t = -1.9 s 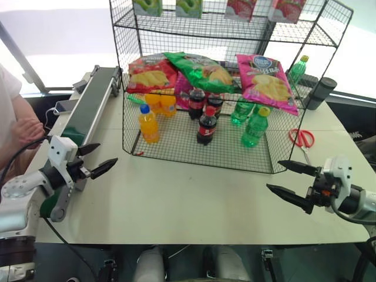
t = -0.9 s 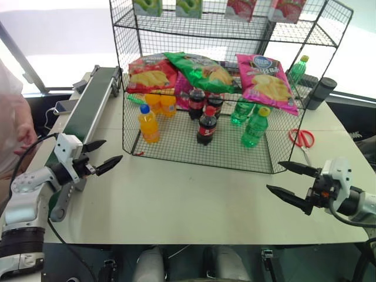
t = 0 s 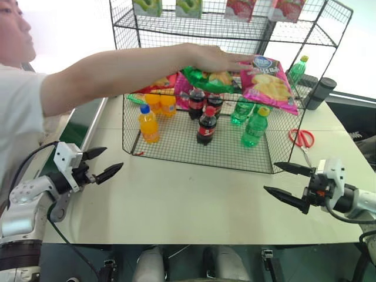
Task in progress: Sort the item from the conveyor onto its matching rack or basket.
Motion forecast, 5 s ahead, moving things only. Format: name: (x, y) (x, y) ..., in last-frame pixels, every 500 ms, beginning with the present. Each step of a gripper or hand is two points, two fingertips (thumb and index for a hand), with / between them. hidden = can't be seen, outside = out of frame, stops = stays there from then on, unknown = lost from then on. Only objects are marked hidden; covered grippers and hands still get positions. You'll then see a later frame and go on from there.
pink chip bag: (267, 83) (249, 88) (18, 68) (85, 35) (99, 78) (88, 93) (79, 107) (70, 125) (60, 145) (56, 146) (56, 132)
left gripper: (107, 147)/(124, 163) (107, 149)/(123, 164) (109, 147)/(126, 162) (108, 150)/(125, 164) (77, 151)/(99, 169) (32, 165)/(59, 187) (19, 178)/(41, 201) (4, 181)/(27, 200) (7, 177)/(33, 194) (19, 163)/(41, 176) (36, 142)/(51, 151)
right gripper: (273, 163)/(263, 186) (273, 162)/(263, 186) (271, 160)/(260, 184) (265, 158)/(255, 182) (237, 152)/(229, 176) (204, 155)/(202, 181) (200, 157)/(198, 184) (199, 156)/(197, 185) (200, 155)/(197, 182) stops
hand on the left: outside (39, 145)/(45, 143) (11, 154)/(16, 164) (11, 157)/(16, 167) (7, 160)/(13, 170) (7, 161)/(14, 168) (12, 164)/(16, 171) (12, 164)/(16, 171) (11, 165)/(15, 172) outside outside
hand on the right: (242, 68)/(256, 58) (244, 63)/(253, 60) outside (78, 45)/(82, 36) (101, 87)/(104, 78) (44, 104)/(53, 104) (50, 99)/(63, 104) (50, 98)/(66, 104) (50, 97)/(67, 103) outside outside

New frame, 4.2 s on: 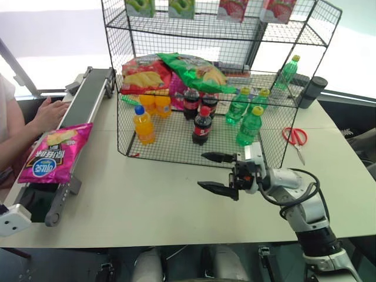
pink chip bag: (56, 154) (56, 140) (56, 126) (91, 148) (151, 172) (170, 172) (176, 173) (192, 161) (240, 119) (273, 90) (272, 88)
left gripper: (8, 176)/(35, 192) (26, 155)/(45, 166) (43, 133)/(55, 141) (85, 152)/(93, 158) (139, 177)/(146, 182) (159, 175)/(165, 180) (159, 175)/(165, 184) (148, 170)/(155, 186) (140, 162)/(146, 179) (147, 152)/(154, 171) (154, 151)/(162, 172)
right gripper: (201, 155)/(197, 182) (202, 156)/(198, 183) (202, 156)/(198, 185) (204, 164)/(203, 187) (200, 179)/(204, 196) (195, 184)/(197, 197) (192, 186)/(193, 192) (205, 176)/(205, 182) (249, 139)/(246, 143) (289, 104)/(286, 108) (294, 86)/(291, 91)
hand on the left: (11, 166)/(15, 173) outside outside outside (19, 153)/(29, 159) (19, 153)/(29, 161) (18, 152)/(27, 161) stops
hand on the right: (49, 97)/(68, 103) outside outside outside (27, 155)/(31, 161) (24, 161)/(28, 167) (23, 162)/(27, 167) (22, 162)/(26, 168) (22, 162)/(26, 168) stops

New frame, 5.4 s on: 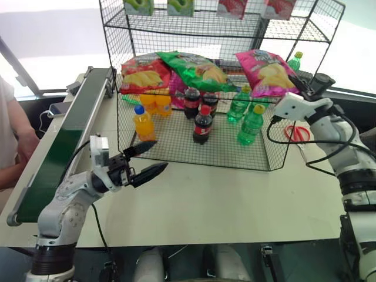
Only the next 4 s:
pink chip bag: (268, 73) (261, 78) (260, 82) (258, 78) (256, 71) (261, 83) (256, 80) (257, 78) (264, 73)
right gripper: (288, 75)/(286, 79) (298, 59)/(274, 88) (292, 64)/(270, 98) (278, 77)/(271, 89) (271, 75)/(270, 83) (283, 68)/(266, 103) (278, 75)/(258, 105) (263, 94)/(258, 102) (274, 93)/(273, 96)
hand on the left: (18, 152)/(26, 162) (16, 153)/(25, 163) (16, 152)/(25, 163) (18, 152)/(26, 162) (18, 152)/(26, 162) (19, 151)/(27, 161) (18, 152)/(27, 162) (16, 154)/(25, 164) (15, 149)/(28, 154)
hand on the right: (21, 163)/(25, 169) (19, 164)/(23, 170) (20, 164)/(23, 170) (21, 163)/(25, 169) (21, 163)/(24, 169) (21, 163)/(25, 169) (21, 163)/(25, 169) (19, 164)/(23, 170) (26, 132)/(27, 146)

